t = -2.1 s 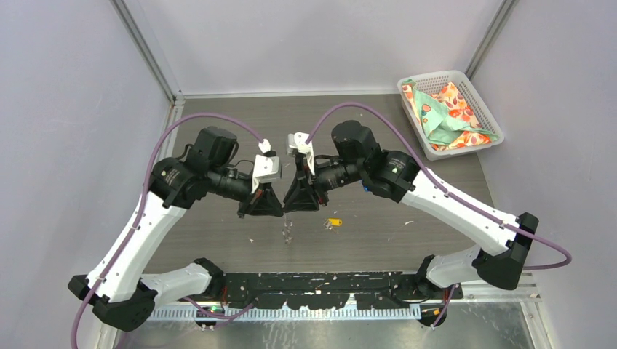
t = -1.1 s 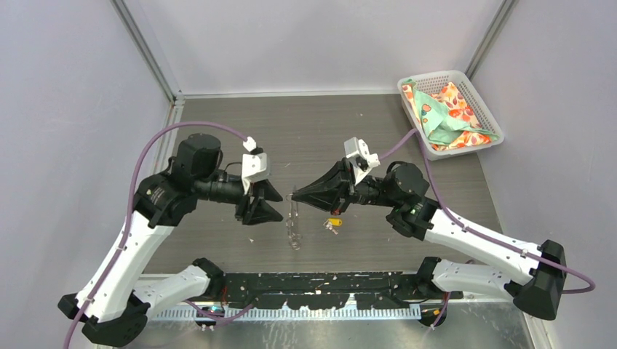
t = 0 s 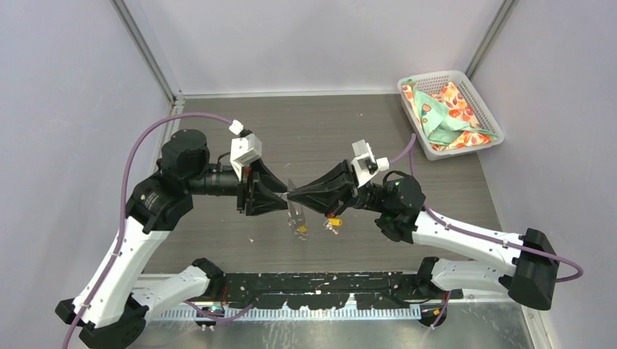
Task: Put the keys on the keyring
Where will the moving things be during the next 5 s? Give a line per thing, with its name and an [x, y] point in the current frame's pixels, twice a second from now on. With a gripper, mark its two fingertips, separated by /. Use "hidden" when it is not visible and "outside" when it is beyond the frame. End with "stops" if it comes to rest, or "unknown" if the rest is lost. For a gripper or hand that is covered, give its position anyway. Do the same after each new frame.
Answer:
keyring with flat metal plate: [296, 210] [295, 217] [296, 220] [291, 218] [288, 219] [290, 222] [292, 222] [297, 224] [311, 230] [316, 232] [316, 232]
robot's left gripper: [288, 191]/[290, 204] [286, 187]/[288, 208] [285, 198]/[285, 201] [286, 198]/[286, 199] [287, 201]/[287, 201] [286, 203]/[286, 204] [285, 205]/[285, 206] [285, 205]/[285, 206] [276, 215]/[277, 226] [278, 214]/[278, 233] [276, 211]/[276, 232]
robot's right gripper: [287, 194]/[287, 194] [287, 197]/[287, 197] [284, 199]/[284, 199] [287, 205]/[287, 193] [288, 209]/[288, 203] [286, 205]/[286, 201] [285, 204]/[285, 204] [288, 203]/[288, 202] [308, 218]/[314, 199] [336, 217]/[352, 207] [337, 219]/[346, 216]

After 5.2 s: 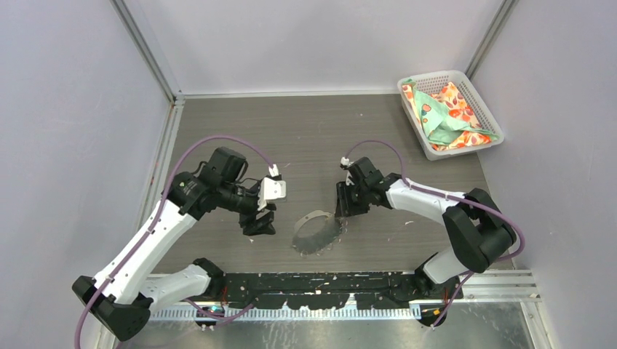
keyring with flat metal plate: [316, 232] [315, 233] [315, 233] [308, 228] [299, 231] [291, 235] [289, 236] [291, 234] [294, 232] [299, 228] [305, 224]
robot's left gripper: [276, 211]/[276, 232] [275, 210]/[275, 232] [275, 211]/[275, 232] [274, 211]/[274, 232] [278, 206]/[278, 235] [283, 215]/[282, 232] [283, 225]/[283, 226] [283, 224]/[283, 224] [282, 224]/[282, 224] [291, 215]/[291, 216] [293, 212]/[293, 212]
robot's right gripper: [336, 216]/[345, 215] [336, 217]/[344, 217] [336, 217]/[340, 217] [325, 206]/[325, 206] [292, 219]/[292, 219] [286, 226]/[286, 226] [283, 225]/[283, 225] [283, 228]/[284, 217] [305, 227]/[307, 210] [299, 222]/[300, 206] [311, 219]/[311, 202]

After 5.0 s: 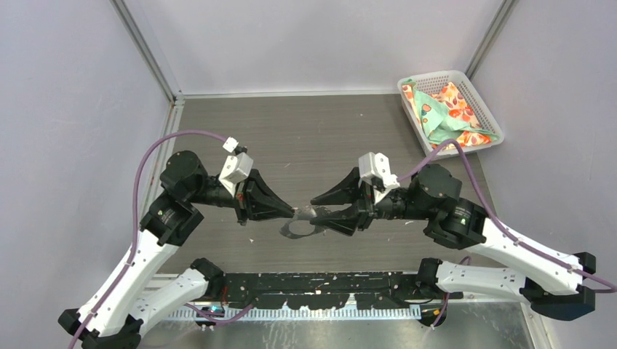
keyring with flat metal plate: [306, 224] [302, 224] [295, 237] [292, 242] [297, 236] [299, 235] [291, 241] [285, 239] [284, 245] [283, 252] [283, 253]
robot's left gripper: [293, 212]/[293, 212] [294, 212]/[294, 212] [290, 204]/[287, 224] [291, 207]/[289, 220] [290, 215]/[287, 225] [291, 216]/[290, 222] [288, 222]/[288, 223] [285, 225]/[285, 226] [280, 225]/[280, 226] [271, 236]/[271, 237] [282, 231]/[282, 232]
robot's right gripper: [309, 219]/[309, 202] [297, 211]/[297, 207] [298, 214]/[298, 214] [295, 218]/[295, 218] [294, 218]/[294, 218] [291, 217]/[291, 217] [290, 219]/[291, 211] [328, 207]/[333, 188] [322, 210]/[328, 192] [322, 207]/[327, 188] [315, 211]/[328, 197]

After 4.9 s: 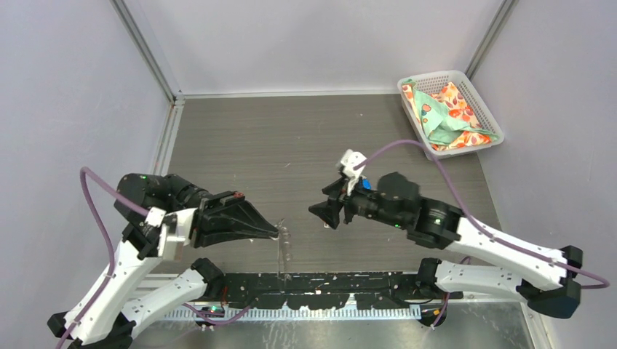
keyring with flat metal plate: [283, 253] [284, 255] [284, 257] [286, 259] [287, 259] [287, 258] [286, 258] [285, 257] [287, 257] [290, 258] [296, 258]
key with yellow tag: [331, 222] hidden hidden hidden [331, 222] hidden hidden hidden [330, 223] hidden [322, 237]
robot's left gripper: [278, 232]/[278, 233] [284, 243]/[283, 244] [284, 244]/[284, 245] [284, 244]/[284, 245] [283, 244]/[283, 244] [283, 244]/[283, 245] [283, 244]/[283, 245] [283, 243]/[283, 244] [283, 243]/[283, 244] [288, 242]/[287, 243] [293, 242]/[293, 243]
robot's right gripper: [311, 206]/[322, 190] [335, 233]/[348, 222] [323, 224]/[331, 215] [323, 223]/[330, 216] [325, 222]/[330, 217] [323, 224]/[331, 215] [323, 223]/[330, 216] [322, 219]/[324, 217] [325, 216]/[325, 216] [327, 218]/[327, 218] [318, 233]/[318, 233]

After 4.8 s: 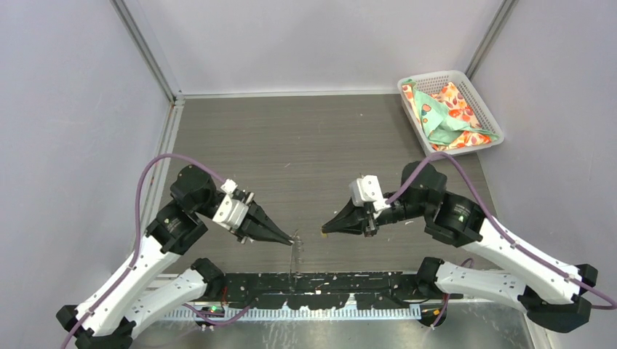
keyring with flat metal plate: [295, 259] [297, 255] [299, 251] [298, 247] [288, 251] [290, 251] stops
key with yellow tag: [324, 233] [318, 246] [301, 234] [305, 230] [300, 231] [300, 232] [301, 234] [300, 236] [299, 237] stops
robot's right gripper: [322, 228]/[322, 228] [314, 237]/[314, 237] [301, 235]/[301, 235] [311, 222]/[311, 222] [303, 228]/[303, 228] [305, 231]/[305, 231] [304, 233]/[304, 233] [301, 234]/[301, 234] [299, 235]/[299, 235] stops

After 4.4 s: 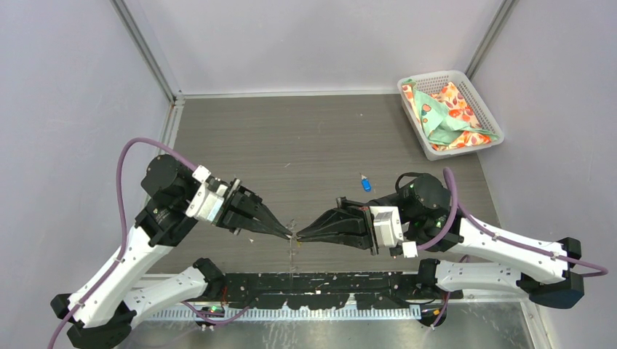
keyring with flat metal plate: [292, 253] [292, 253] [292, 253] [293, 254] [293, 254] [298, 254] [305, 246] [308, 239] [307, 228] [308, 211] [306, 209]
key with yellow tag: [297, 238] [296, 239] [295, 241] [294, 240] hidden [304, 234] [306, 225] [306, 215] [302, 199] [296, 178] [291, 177]
robot's left gripper: [290, 235]/[290, 236] [291, 235]/[290, 236] [290, 237]/[290, 237] [291, 238]/[291, 239] [292, 239]/[292, 239] [294, 236]/[294, 237] [300, 225]/[300, 226] [305, 214]/[305, 215] [299, 203]/[299, 204] [298, 179]/[298, 179] [295, 181]/[295, 181]
robot's right gripper: [297, 236]/[297, 236] [297, 236]/[297, 236] [295, 236]/[295, 236] [293, 237]/[293, 237] [289, 235]/[289, 235] [286, 227]/[286, 227] [284, 215]/[283, 206] [289, 204]/[287, 193] [303, 180]/[304, 156] [316, 191]/[316, 172] [297, 184]/[297, 173]

